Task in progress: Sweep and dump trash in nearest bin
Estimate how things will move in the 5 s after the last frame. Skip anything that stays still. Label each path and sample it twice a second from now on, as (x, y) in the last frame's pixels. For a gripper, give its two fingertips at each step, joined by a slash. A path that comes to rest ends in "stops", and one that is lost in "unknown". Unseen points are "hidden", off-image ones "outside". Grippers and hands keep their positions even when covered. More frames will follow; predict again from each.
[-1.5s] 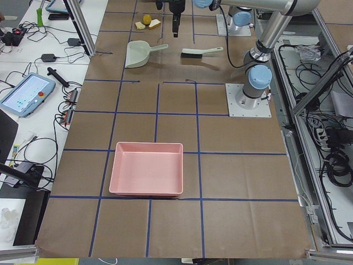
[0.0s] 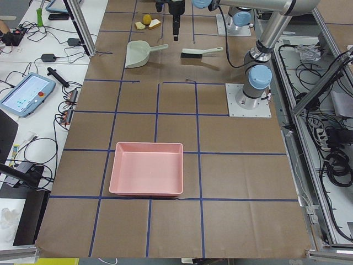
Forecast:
robot's left gripper: (176, 41)/(177, 31) (184, 36)/(184, 28) (196, 38)/(195, 30) (204, 44)/(203, 36) (208, 45)/(207, 37) (213, 50)/(212, 41) (214, 52)/(213, 43) (214, 54)/(214, 45) (215, 55)/(215, 48) (215, 54)/(214, 50) (214, 51)/(214, 49)

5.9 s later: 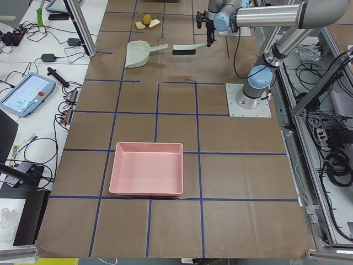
pale green hand brush with black bristles: (189, 49) (179, 51) (170, 54) (165, 56) stops
robot's left gripper: (208, 47)/(208, 44) (196, 50)/(196, 47) (188, 53)/(188, 50) (185, 55)/(185, 52) stops
robot's right gripper: outside outside outside outside (159, 9)/(161, 0) (159, 24)/(160, 15) (158, 36)/(158, 27) (156, 45)/(156, 36) (155, 51)/(155, 42) (155, 53)/(156, 44) (156, 54)/(157, 45)

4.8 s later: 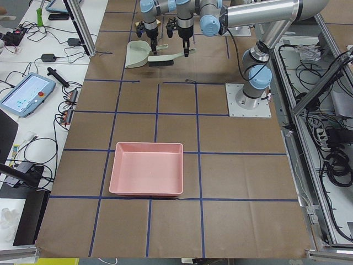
pale green dustpan: (140, 53) (140, 53) (140, 53) (139, 52) (137, 49) (137, 42) (136, 32) (136, 22) (135, 13) (134, 6) hidden
robot's right gripper: (156, 54)/(157, 45) (155, 54)/(156, 45) (156, 53)/(156, 46) (156, 52)/(156, 49) (155, 50)/(155, 47) (153, 43)/(153, 40) (153, 33)/(153, 30) (153, 19)/(153, 16) (151, 4)/(150, 2) outside outside

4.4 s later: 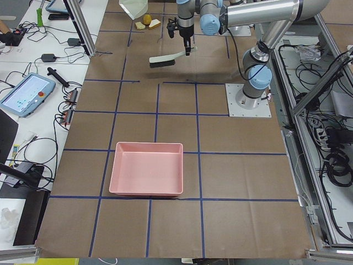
pale green hand brush with black bristles: (167, 60) (165, 53) (163, 46) (157, 36) (151, 27) (148, 23) (148, 23) (148, 24) (149, 24) (150, 22) (152, 16)
pale green dustpan: (134, 6) hidden hidden hidden (146, 2) (146, 3) (147, 5) (147, 6) stops
robot's left gripper: (188, 55)/(187, 52) (187, 51)/(186, 48) (182, 43)/(182, 40) (173, 31)/(174, 29) (166, 25)/(167, 22) (164, 23)/(164, 20) (161, 24)/(161, 22) (161, 25)/(161, 23) (163, 26)/(163, 24) (165, 23)/(165, 21) (169, 13)/(169, 11)

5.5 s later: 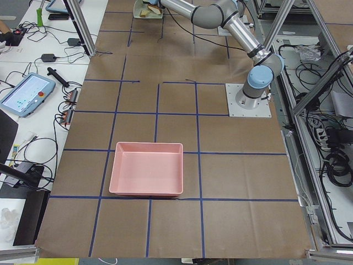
pale green hand brush with black bristles: (154, 10) (155, 3) (156, 8) (156, 14) (157, 18) (157, 19) (156, 14) (155, 9) (155, 7) (156, 5) (161, 8)
yellow-brown potato: hidden (154, 8) (154, 8) (154, 9) (154, 9) (154, 9) (151, 6) (148, 3) stops
bread piece: (153, 12) (152, 15) (152, 15) (151, 14) (151, 14) (151, 14) (150, 13) (148, 11) (148, 11) (147, 11) (147, 8)
robot's left gripper: (172, 3)/outside outside (170, 2)/outside (173, 13)/(173, 11) (173, 17)/(173, 15) (173, 16)/(172, 13) (172, 8)/(172, 5) (172, 5)/(171, 2) (175, 8)/(175, 5) (175, 3)/(175, 1) (179, 3)/(179, 1)

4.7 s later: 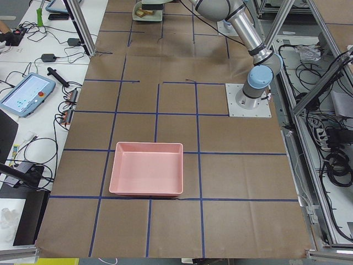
pale green hand brush with black bristles: (156, 4) (163, 10) (173, 23) (183, 36) (193, 50) (198, 52) (202, 52) stops
robot's left gripper: (176, 2)/outside (182, 6)/(182, 4) (194, 20)/(194, 17) (207, 37)/(207, 35) (213, 49)/(212, 47) (218, 52)/(217, 49) (220, 51)/(220, 49) (219, 53)/(219, 50) (219, 53)/(219, 51) (218, 54)/(218, 51) (211, 50)/(211, 43)

